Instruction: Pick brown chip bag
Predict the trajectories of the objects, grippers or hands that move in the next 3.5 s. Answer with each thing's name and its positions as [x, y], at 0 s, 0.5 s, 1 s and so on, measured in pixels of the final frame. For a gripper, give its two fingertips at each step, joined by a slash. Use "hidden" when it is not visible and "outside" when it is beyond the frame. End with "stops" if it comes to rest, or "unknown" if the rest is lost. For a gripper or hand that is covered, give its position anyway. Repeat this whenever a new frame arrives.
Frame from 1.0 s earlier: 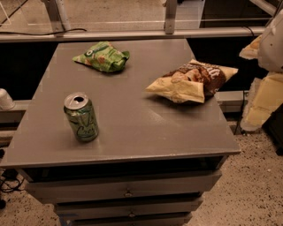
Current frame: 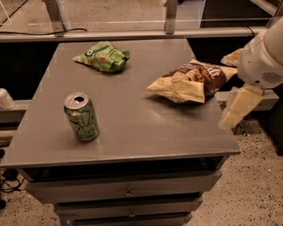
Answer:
brown chip bag: [191, 82] [191, 82] [191, 82] [187, 81] [184, 80] [180, 73] [172, 54] [164, 35]
robot gripper: [222, 61]/[224, 127] [202, 65]/[202, 121] [188, 68]/[187, 117] [185, 71]/[184, 106] [182, 74]/[181, 96] [179, 69]/[177, 82] [173, 47]/[171, 59] [168, 26]/[165, 37]

